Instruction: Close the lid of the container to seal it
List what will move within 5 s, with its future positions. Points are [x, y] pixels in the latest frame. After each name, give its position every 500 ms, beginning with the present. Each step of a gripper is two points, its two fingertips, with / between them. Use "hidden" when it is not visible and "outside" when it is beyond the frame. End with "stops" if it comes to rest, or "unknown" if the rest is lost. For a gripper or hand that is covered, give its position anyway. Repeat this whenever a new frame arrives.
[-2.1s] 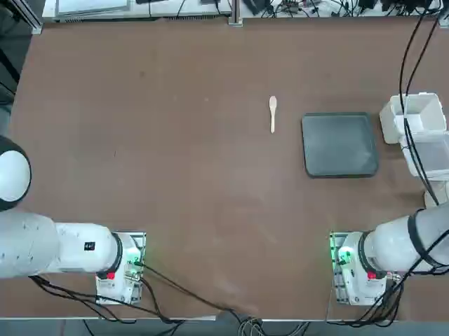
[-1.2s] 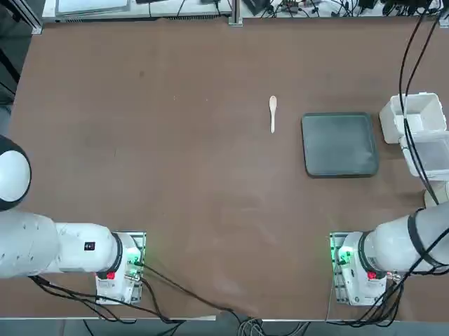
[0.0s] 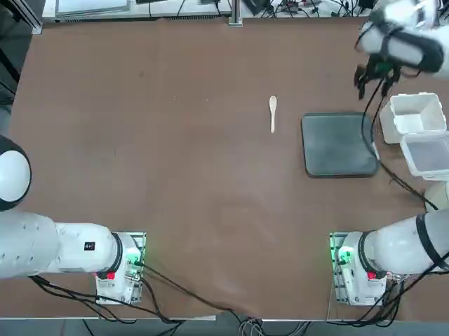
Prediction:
right gripper: [361, 99]/[384, 97] [362, 130]/[384, 124] [368, 148]/[389, 140] [372, 161]/[392, 152] [378, 170]/[397, 163] [380, 172]/[397, 165] [387, 171]/[401, 164] [396, 170]/[408, 164] [401, 172]/[411, 168] [403, 178]/[409, 175] [403, 178]/[409, 176]

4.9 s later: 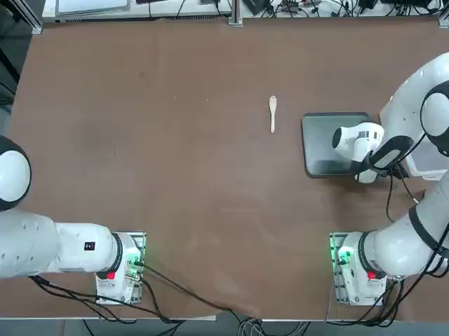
translucent white container lid: [430, 155] [430, 155] [430, 155] [430, 155] [431, 153] [431, 144] [431, 132] [428, 120] [425, 112] [424, 108] [423, 108]
right gripper: [403, 178]/[409, 176] [404, 178]/[410, 176] [405, 177]/[410, 175] [407, 176]/[412, 174] [409, 173]/[414, 171] [412, 161]/[418, 158] [414, 143]/[420, 141] [414, 122]/[420, 120] [421, 105]/[427, 103] [430, 93]/[436, 92] [431, 92]/[437, 91]

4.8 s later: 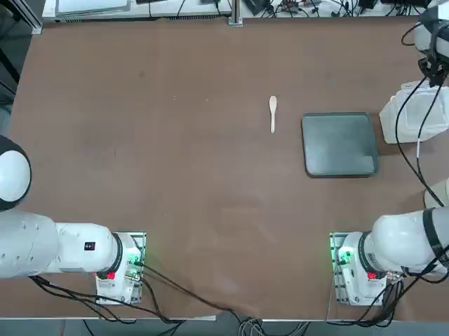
right gripper: [433, 87]/[438, 86] [430, 97]/[436, 95] [424, 100]/[430, 99] [421, 102]/[427, 101] [421, 101]/[427, 100] [420, 103]/[425, 102] [423, 96]/[429, 96] [428, 78]/[434, 79] [429, 58]/[437, 59] [424, 40]/[442, 42] [414, 31]/[440, 33]

